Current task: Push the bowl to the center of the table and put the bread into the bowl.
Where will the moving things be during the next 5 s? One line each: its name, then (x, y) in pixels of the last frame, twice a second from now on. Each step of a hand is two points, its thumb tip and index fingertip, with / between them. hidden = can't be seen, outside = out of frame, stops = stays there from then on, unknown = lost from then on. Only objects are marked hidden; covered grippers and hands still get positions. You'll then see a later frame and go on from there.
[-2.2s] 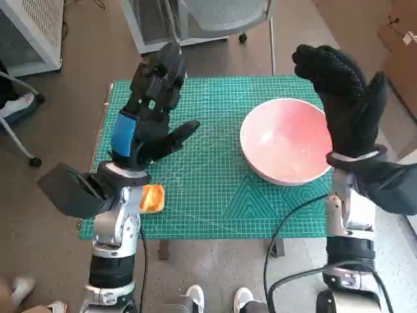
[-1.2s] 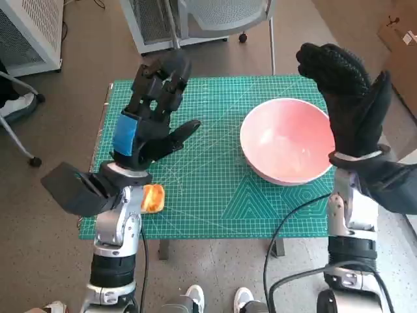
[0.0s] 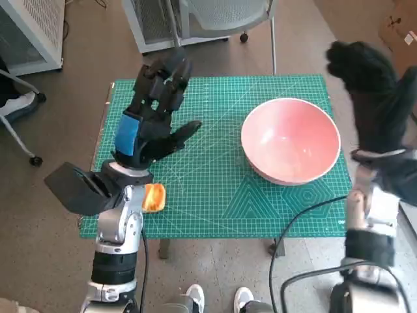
pink bowl: (288, 142) (288, 142) (288, 142) (285, 142) (268, 146) (251, 150) (237, 154) (232, 157) stops
left robot hand: (200, 123)/(183, 52) (197, 122)/(180, 49) (197, 121)/(179, 48) (197, 121)/(179, 46) (193, 120)/(172, 43) (184, 125)/(160, 48) (177, 128)/(150, 55) (174, 129)/(145, 58) (173, 129)/(143, 60) (169, 143)/(147, 65) (144, 176)/(138, 93)
right robot hand: (413, 68)/(336, 45) outside outside (386, 95)/(354, 92) (350, 102)/(322, 103) (325, 100)/(298, 102) (306, 92)/(280, 96) (304, 82)/(276, 86) (332, 59)/(294, 55) (376, 50)/(308, 28) (392, 60)/(312, 29)

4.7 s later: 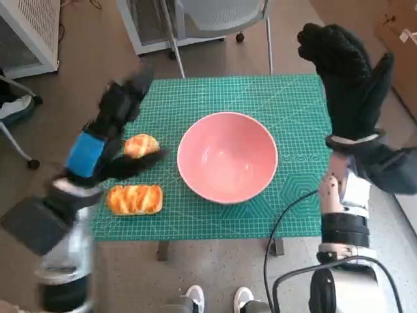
long bread loaf: (138, 198) (138, 198) (138, 198) (138, 198) (138, 198) (138, 198) (137, 197) (134, 194) (147, 159) (199, 146) (227, 148)
left robot hand: (166, 153)/(149, 69) (136, 188)/(136, 107) (136, 211)/(142, 139) (136, 222)/(147, 161) (137, 220)/(151, 172) (139, 216)/(154, 177) (142, 212)/(157, 181) (139, 209)/(156, 179) (148, 179)/(173, 140) (195, 166)/(225, 129) (222, 165)/(253, 132)
right robot hand: (389, 55)/(308, 27) (391, 62)/(311, 30) (380, 62)/(301, 34) (375, 62)/(295, 35) (373, 62)/(293, 36) (374, 62)/(294, 36) (377, 63)/(296, 36) (376, 66)/(295, 39) (377, 68)/(297, 40) (380, 73)/(300, 43) (393, 81)/(311, 48)

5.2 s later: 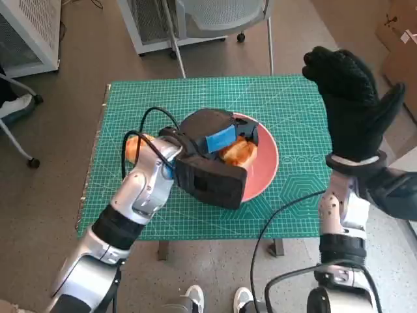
long bread loaf: (230, 150) (229, 155) (230, 166) (229, 168) (231, 160) stops
left robot hand: (225, 167)/(255, 136) (227, 170)/(253, 135) (227, 173)/(259, 121) (211, 165)/(244, 105) (181, 151)/(203, 84) (155, 153)/(174, 92) (135, 156)/(149, 100) (142, 158)/(154, 111) (147, 160)/(157, 117) (149, 163)/(158, 133) (150, 153)/(158, 125)
right robot hand: (401, 85)/(318, 50) (404, 93)/(323, 53) (399, 92)/(320, 53) (395, 91)/(317, 55) (394, 89)/(315, 54) (388, 85)/(310, 53) (384, 81)/(306, 52) (389, 80)/(310, 51) (395, 80)/(315, 49) (399, 80)/(319, 46) (399, 83)/(318, 49)

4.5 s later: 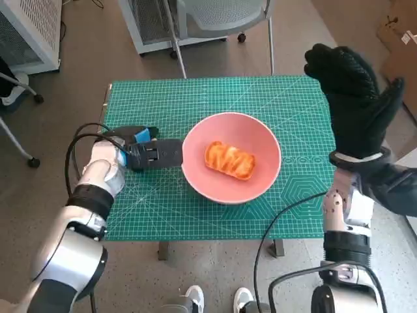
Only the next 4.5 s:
round bread bun: hidden hidden hidden hidden (209, 130) (232, 150) (235, 155) (248, 162) (253, 164) (253, 164)
left robot hand: (149, 163)/(158, 133) (150, 153)/(158, 125) (150, 143)/(158, 116) (173, 141)/(193, 111) (197, 144)/(227, 112) (220, 163)/(252, 133) (223, 166)/(253, 132) (229, 164)/(260, 112) (233, 149)/(247, 74) (210, 122)/(196, 33)
right robot hand: (399, 80)/(319, 46) (399, 83)/(318, 49) (398, 87)/(318, 52) (398, 87)/(318, 51) (398, 89)/(317, 52) (396, 96)/(317, 59) (399, 95)/(319, 58) (400, 96)/(320, 59) (398, 93)/(319, 57) (403, 80)/(320, 43)

